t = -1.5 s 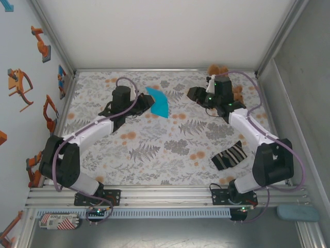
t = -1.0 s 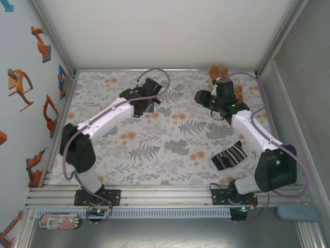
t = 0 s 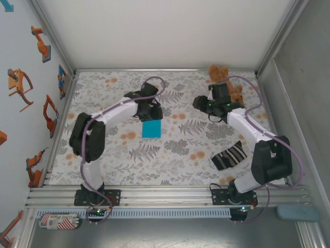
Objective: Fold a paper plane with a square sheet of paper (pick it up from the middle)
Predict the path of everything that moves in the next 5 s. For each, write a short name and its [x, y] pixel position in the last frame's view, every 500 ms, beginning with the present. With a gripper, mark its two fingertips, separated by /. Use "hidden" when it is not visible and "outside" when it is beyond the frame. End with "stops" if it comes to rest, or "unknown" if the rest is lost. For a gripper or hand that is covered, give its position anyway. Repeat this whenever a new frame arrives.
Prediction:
blue paper sheet: [152, 122] [152, 122] [152, 122] [155, 123] [158, 123] [162, 124] stops
robot's left gripper: [151, 118]/[160, 118] [122, 123]/[138, 116] [121, 125]/[135, 117] [129, 125]/[143, 116] [144, 131]/[155, 122] [151, 133]/[158, 128] [153, 135]/[157, 131] [155, 135]/[159, 133] [156, 134]/[160, 131] [157, 128]/[160, 125] [158, 127]/[159, 126]
robot's right gripper: [195, 103]/[202, 106] [157, 122]/[160, 123] [154, 125]/[158, 125] [165, 127]/[169, 127] [164, 119]/[166, 120] [166, 126]/[168, 126] stops

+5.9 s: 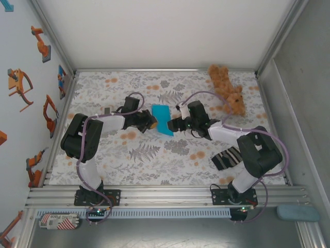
blue paper sheet: [162, 120] [162, 118] [162, 118] [162, 118] [163, 118] [162, 120] [162, 124] [162, 125] stops
robot's left gripper: [158, 124]/[158, 124] [158, 123]/[158, 123] [159, 124]/[159, 124] [159, 124]/[159, 124] [160, 126]/[160, 126] [151, 126]/[154, 122] [159, 117]/[161, 115] [159, 123]/[160, 122] stops
robot's right gripper: [168, 123]/[178, 119] [161, 133]/[169, 124] [161, 135]/[166, 126] [162, 132]/[165, 127] [161, 130]/[162, 128] [161, 133]/[161, 133] [160, 137]/[160, 137] [162, 136]/[162, 136] [165, 132]/[165, 132] stops

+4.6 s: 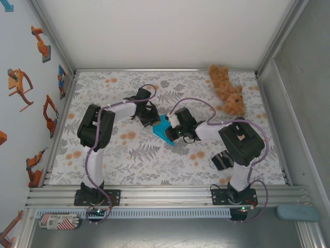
robot's left gripper: [160, 123]/[160, 123] [160, 122]/[160, 122] [158, 119]/[159, 119] [158, 121]/[158, 121] [158, 121]/[158, 121] [158, 121]/[158, 121] [156, 120]/[158, 119] [156, 120]/[158, 119] [163, 127]/[164, 126] [162, 131]/[162, 131] [160, 134]/[161, 133]

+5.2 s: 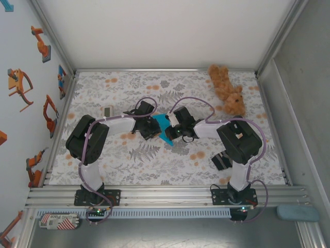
robot's right gripper: [166, 133]/[166, 133] [166, 133]/[166, 133] [166, 133]/[166, 133] [166, 133]/[166, 133] [166, 130]/[171, 129] [170, 126]/[172, 126] [164, 138]/[164, 138] [164, 140]/[164, 140] stops

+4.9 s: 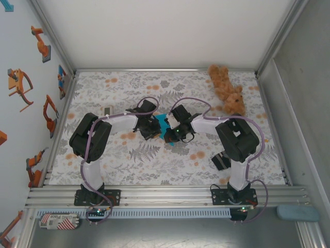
robot's left gripper: [159, 135]/[159, 135] [159, 135]/[159, 135] [159, 135]/[159, 135] [159, 135]/[159, 135] [159, 134]/[160, 134] [164, 130]/[165, 129] [165, 135]/[165, 135] [164, 135]/[164, 135] [155, 131]/[156, 131] [144, 121]/[146, 120] [137, 122]/[145, 117]
robot's right gripper: [165, 141]/[165, 141] [168, 143]/[168, 143] [174, 146]/[174, 146] [168, 139]/[168, 139] [168, 140]/[168, 140] [168, 140]/[168, 140] [168, 140]/[168, 140] [168, 140]/[168, 140] [168, 139]/[168, 139] [167, 135]/[167, 135] [163, 128]/[164, 128]

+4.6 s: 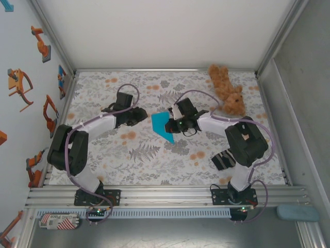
robot's left gripper: [142, 118]/[146, 116] [137, 122]/[146, 117] [139, 123]/[148, 117] [142, 126]/[151, 119] [148, 127]/[154, 121] [151, 128]/[155, 124] [153, 128]/[156, 124] [154, 126]/[157, 123] [156, 124]/[158, 122] [157, 123]/[158, 122] [156, 121]/[157, 121]
robot's right gripper: [165, 130]/[165, 130] [163, 130]/[164, 130] [164, 131]/[165, 131] [163, 127]/[164, 127] [164, 128]/[166, 128] [166, 129]/[167, 129] [166, 129]/[167, 129] [166, 129]/[167, 129] [166, 129]/[167, 129] [166, 129]/[167, 129] [169, 124]/[171, 124]

